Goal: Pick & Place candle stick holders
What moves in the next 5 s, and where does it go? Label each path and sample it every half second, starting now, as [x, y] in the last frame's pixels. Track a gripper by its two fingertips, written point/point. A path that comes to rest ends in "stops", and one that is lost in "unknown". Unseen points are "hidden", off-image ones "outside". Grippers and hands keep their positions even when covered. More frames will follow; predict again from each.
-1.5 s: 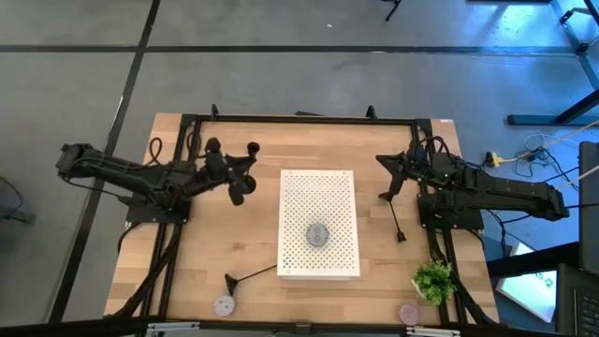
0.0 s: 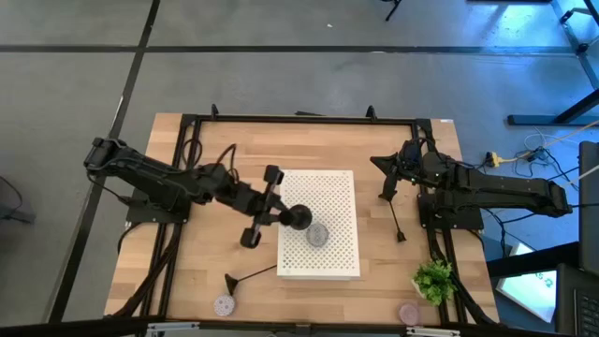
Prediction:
black candlestick holder: [296, 217] [306, 202] [315, 188] [317, 177] [315, 172] [314, 172] [315, 174] [316, 175] stops
robot's left gripper: [297, 219]/[297, 220] [289, 254]/[288, 255] [324, 196]/[324, 197] [324, 165]/[324, 165] [323, 162]/[323, 162] [319, 159]/[319, 160] [321, 164]/[321, 165] [322, 166]/[322, 167] [324, 171]/[324, 171] [325, 166]/[324, 170] [324, 165]/[323, 175]

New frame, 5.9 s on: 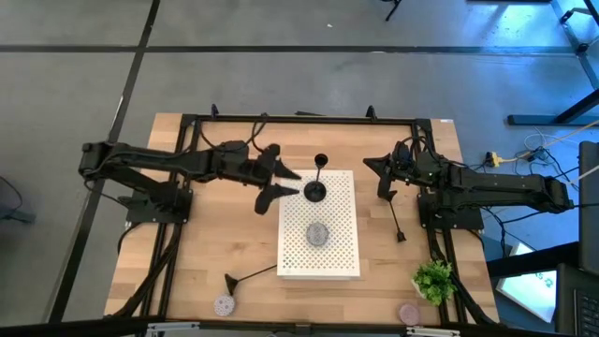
robot's left gripper: [300, 180]/[299, 192] [300, 215]/[293, 230] [294, 229]/[286, 244] [293, 232]/[284, 247] [293, 232]/[284, 247] [293, 232]/[284, 247] [294, 232]/[285, 247] [294, 231]/[285, 246] [295, 229]/[286, 244] [302, 207]/[295, 223] [303, 196]/[298, 211]
robot's right gripper: [363, 160]/[363, 160] [362, 163]/[362, 163] [359, 176]/[359, 176] [367, 202]/[367, 201] [390, 233]/[390, 233] [371, 278]/[371, 278] [389, 309]/[389, 309] [400, 325]/[400, 325] [414, 316]/[414, 316] [410, 328]/[410, 328] [411, 327]/[411, 327]

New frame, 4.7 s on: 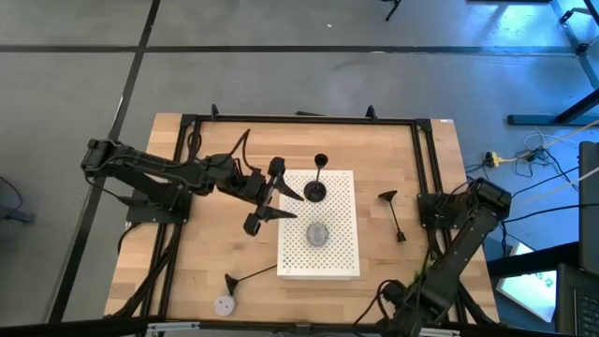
small green potted plant: [433, 282] [434, 280] [434, 279] [434, 275] [433, 270] stops
robot's right gripper: [408, 327]/[408, 327] [417, 320]/[417, 320] [425, 313]/[425, 313] [432, 298]/[432, 298] [428, 288]/[428, 288] [424, 279]/[424, 279] [416, 286]/[416, 286] [412, 314]/[414, 311] [407, 321]/[420, 312] [407, 325]/[424, 314] [403, 327]/[420, 317]

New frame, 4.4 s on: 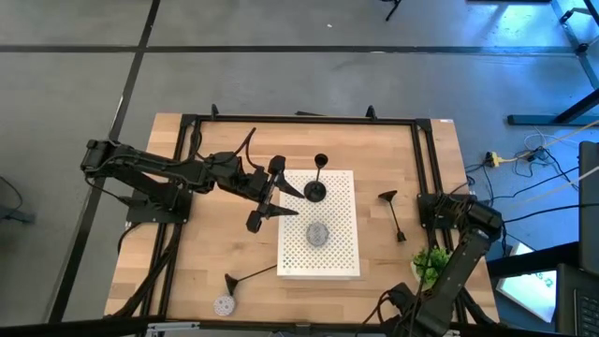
robot's right gripper: [408, 325]/[425, 314] [405, 324]/[422, 314] [403, 323]/[420, 313] [398, 320]/[415, 309] [397, 326]/[411, 312] [397, 322]/[411, 308] [391, 317]/[406, 302] [384, 316]/[400, 296] stops

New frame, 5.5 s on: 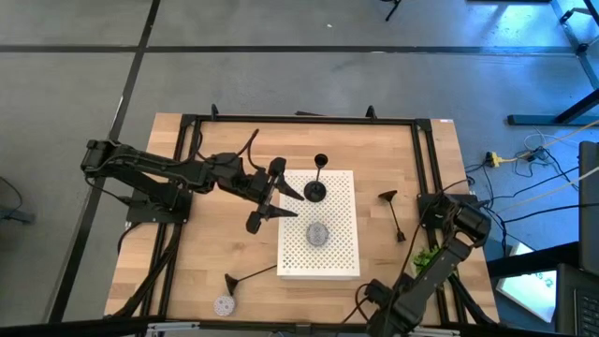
robot's left gripper: [303, 200]/[297, 214] [302, 204]/[295, 218] [297, 211]/[290, 225] [289, 228]/[280, 242] [283, 242]/[273, 256] [284, 242]/[274, 256] [283, 242]/[274, 257] [280, 250]/[270, 264] stops
robot's right gripper: [385, 313]/[396, 297] [387, 301]/[397, 284] [375, 300]/[383, 280] [364, 289]/[369, 268] [367, 293]/[372, 271] [347, 287]/[351, 264] [333, 264]/[338, 242] [337, 259]/[341, 237] stops

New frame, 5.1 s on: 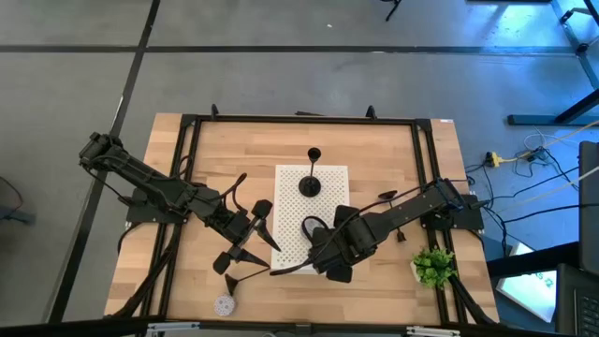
robot's left gripper: [279, 251]/[269, 265] [279, 251]/[269, 265] [279, 251]/[269, 265] [279, 251]/[269, 265] [279, 251]/[269, 265] [279, 251]/[269, 265] [279, 251]/[269, 265] [279, 251]/[269, 266] [271, 252]/[260, 267] [265, 261]/[253, 276] [265, 260]/[254, 275]
robot's right gripper: [335, 254]/[338, 232] [336, 257]/[339, 234] [335, 258]/[338, 234] [336, 260]/[338, 232] [337, 259]/[340, 231] [334, 258]/[337, 229] [325, 251]/[327, 221] [320, 236]/[323, 204] [331, 245]/[340, 212] [354, 279]/[363, 244] [349, 290]/[354, 256]

